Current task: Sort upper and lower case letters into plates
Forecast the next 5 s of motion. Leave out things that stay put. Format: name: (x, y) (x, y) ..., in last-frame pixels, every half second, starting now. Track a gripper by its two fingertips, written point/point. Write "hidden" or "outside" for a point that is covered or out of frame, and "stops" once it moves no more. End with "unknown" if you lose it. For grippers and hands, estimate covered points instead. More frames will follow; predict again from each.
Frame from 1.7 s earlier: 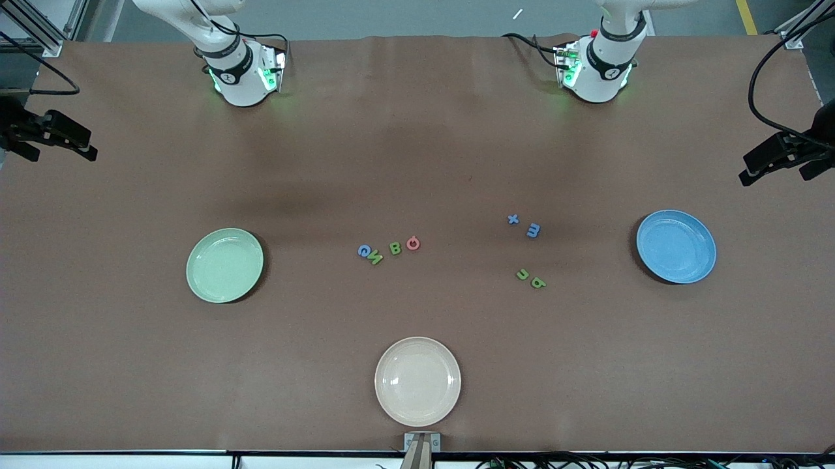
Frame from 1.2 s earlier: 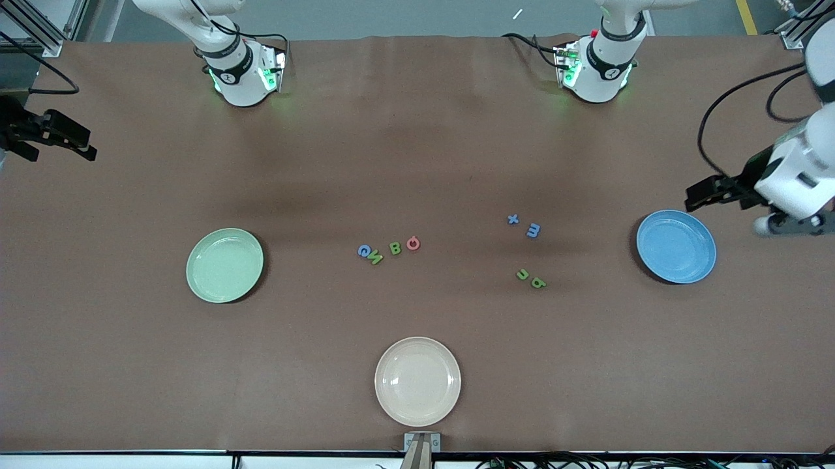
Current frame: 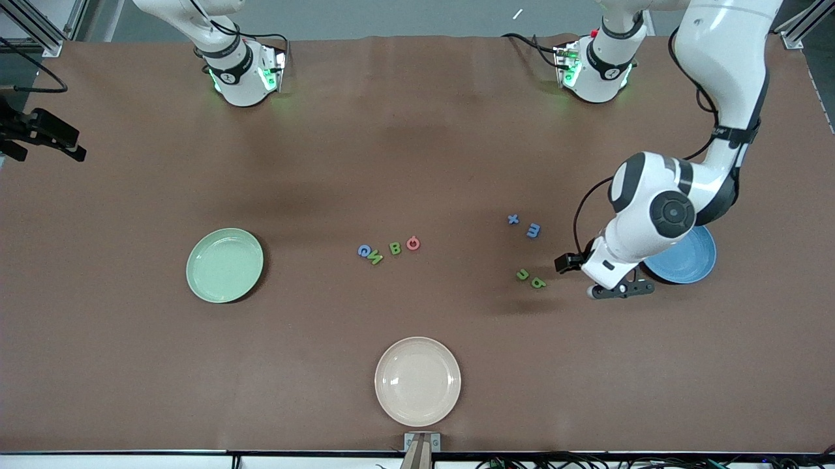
robot's left gripper: (562, 270)/(598, 266) (543, 277)/(577, 276) (532, 283)/(565, 283) (530, 284)/(561, 284) (534, 285)/(559, 286) (538, 287)/(553, 287) (549, 286)/(563, 286) (605, 268)/(621, 269) (667, 248)/(683, 250) (676, 245)/(691, 247) (674, 242)/(689, 245)
robot's right gripper: (29, 157)/(84, 157) (52, 199)/(100, 201) (56, 217)/(102, 221) (73, 217)/(114, 222) (95, 208)/(130, 228) (181, 209)/(202, 244) (256, 215)/(271, 250) (303, 217)/(320, 249) (333, 221)/(348, 253) (362, 234)/(377, 263) (375, 234)/(389, 259)

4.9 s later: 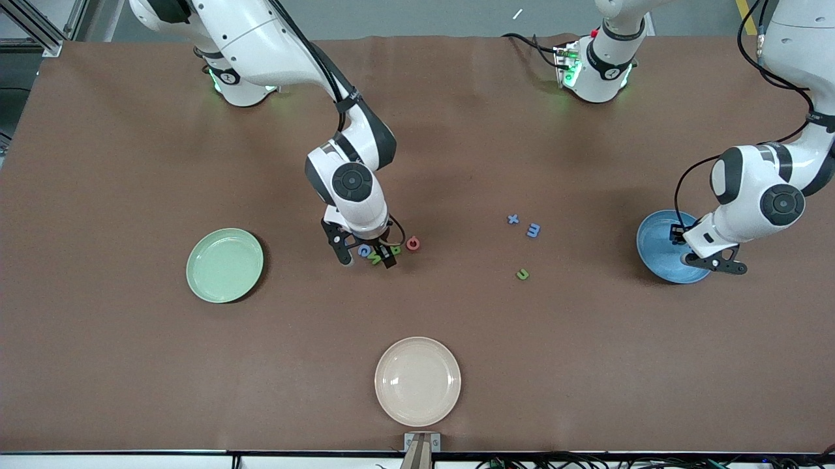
green uppercase letter B: (395, 248) (395, 248) hidden hidden hidden hidden hidden hidden hidden hidden (248, 258)
robot's left gripper: (675, 242)/(689, 245) (674, 242)/(688, 245) (666, 242)/(696, 249) (629, 252)/(666, 257) (571, 263)/(607, 264) (533, 277)/(567, 275) (516, 282)/(550, 279) (512, 282)/(544, 279) (513, 280)/(540, 276) (512, 278)/(534, 274) (516, 278)/(527, 276)
robot's right gripper: (373, 234)/(388, 261) (381, 232)/(393, 255) (382, 233)/(394, 255) (385, 235)/(396, 256) (388, 241)/(398, 258) (392, 243)/(399, 256) (384, 254)/(389, 265) (308, 269)/(314, 281) (243, 261)/(250, 271) (238, 255)/(245, 265) (227, 239)/(244, 266)

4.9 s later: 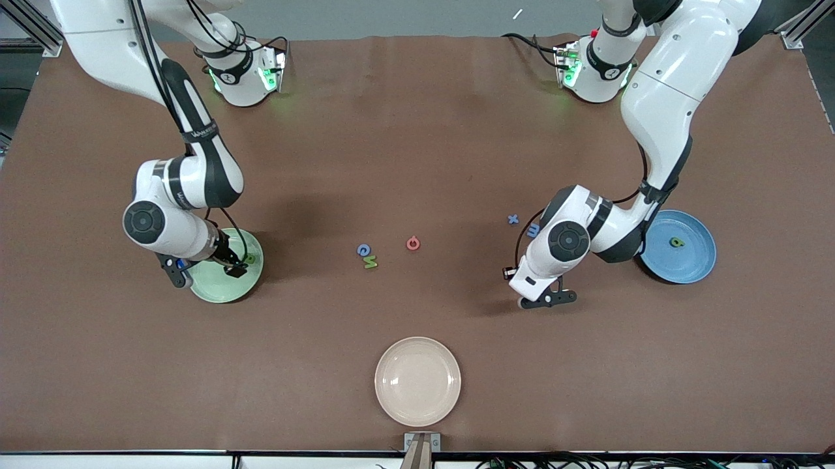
robot's left gripper: (516, 278)/(527, 276) (527, 280)/(538, 278) (577, 273)/(589, 272) (634, 252)/(647, 252) (657, 243)/(670, 245) (649, 242)/(661, 244) (652, 243)/(663, 245) (642, 245)/(675, 252) (604, 246)/(640, 250) (550, 236)/(584, 246) (530, 233)/(562, 247)
robot's right gripper: (227, 240)/(243, 266) (278, 240)/(291, 272) (342, 242)/(352, 275) (390, 228)/(399, 258) (403, 226)/(411, 256) (408, 230)/(415, 259) (413, 233)/(419, 256) (414, 239)/(419, 252) (405, 245)/(409, 257) (346, 263)/(350, 276) (264, 262)/(270, 275)

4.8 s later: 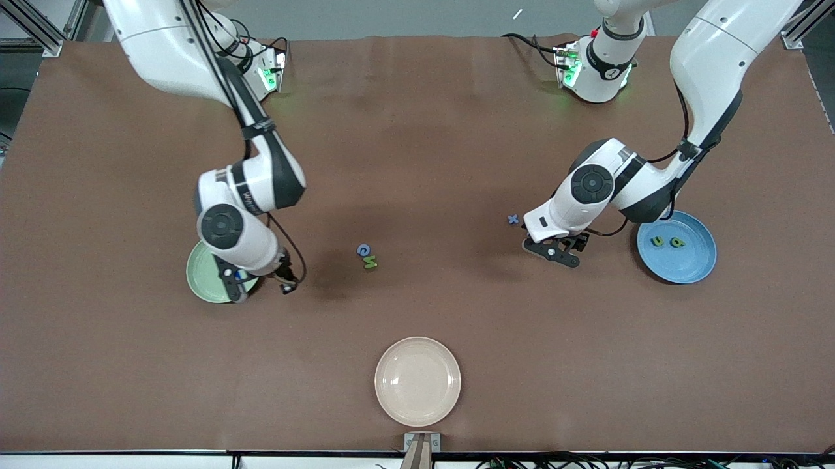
robot's left gripper: (532, 234)/(565, 247) (525, 232)/(555, 245) (525, 228)/(547, 239) (527, 229)/(544, 236) (527, 229)/(541, 235) (529, 231)/(539, 234) (547, 243)/(557, 246) (608, 251)/(618, 254) (671, 255)/(681, 258) (686, 260)/(696, 264) (687, 262)/(697, 266)
robot's right gripper: (290, 267)/(296, 280) (239, 255)/(245, 267) (216, 255)/(222, 266) (219, 243)/(232, 264) (278, 251)/(290, 282) (324, 259)/(337, 289) (338, 256)/(367, 273) (339, 256)/(373, 263) (358, 259)/(392, 261) (356, 266)/(389, 266) (355, 262)/(384, 262)

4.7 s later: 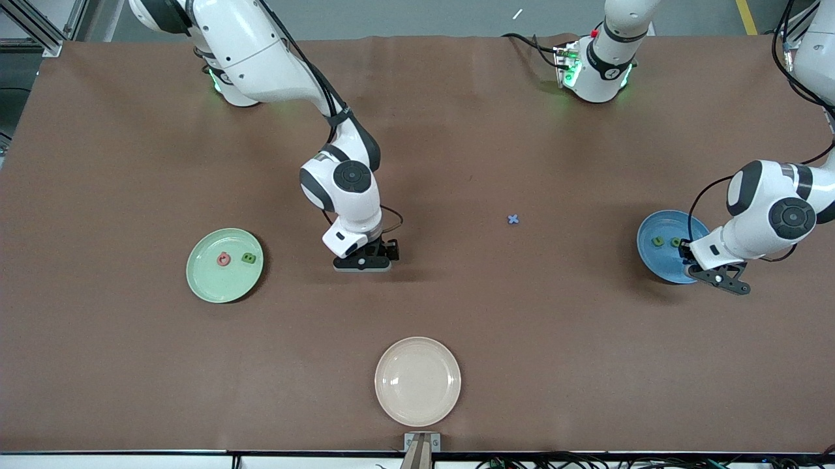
robot's left gripper: (686, 262)/(697, 265) (685, 262)/(699, 267) (667, 258)/(704, 269) (619, 254)/(657, 256) (571, 243)/(607, 238) (521, 235)/(555, 227) (503, 231)/(535, 225) (500, 224)/(526, 220) (502, 222)/(523, 219) (502, 222)/(518, 219) (504, 221)/(513, 220)
robot's right gripper: (355, 265)/(387, 265) (356, 262)/(384, 261) (360, 263)/(382, 262) (360, 267)/(372, 268) (325, 283)/(337, 284) (245, 268)/(257, 272) (220, 268)/(231, 273) (231, 273)/(242, 278) (228, 273)/(246, 281) (231, 258)/(260, 275) (308, 239)/(331, 263)

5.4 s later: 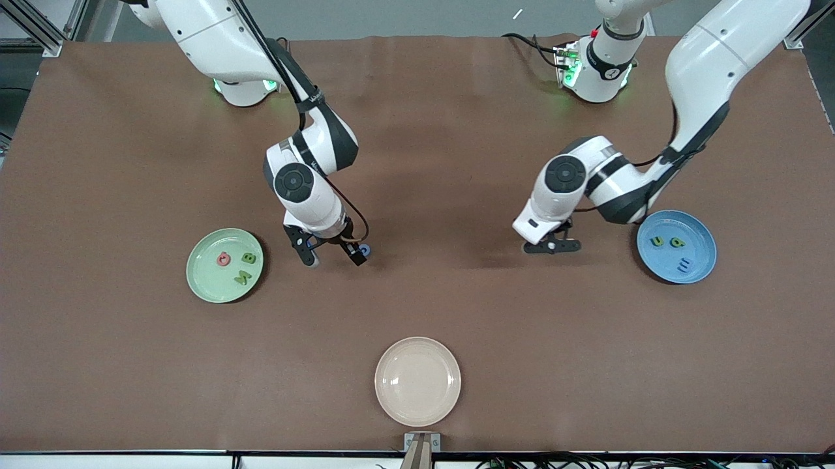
robot's left gripper: (533, 235)/(543, 234) (597, 246)/(607, 246) (650, 237)/(660, 239) (675, 241)/(686, 244) (686, 245)/(696, 248) (689, 249)/(700, 252) (684, 247)/(712, 256) (689, 249)/(727, 259) (693, 251)/(731, 259) (681, 254)/(715, 263) (644, 257)/(679, 262)
robot's right gripper: (344, 232)/(361, 258) (353, 235)/(367, 263) (360, 235)/(373, 260) (356, 240)/(368, 262) (356, 241)/(367, 262) (359, 241)/(369, 261) (360, 249)/(365, 259) (337, 249)/(344, 259) (273, 243)/(282, 251) (238, 240)/(247, 247) (225, 242)/(234, 250)

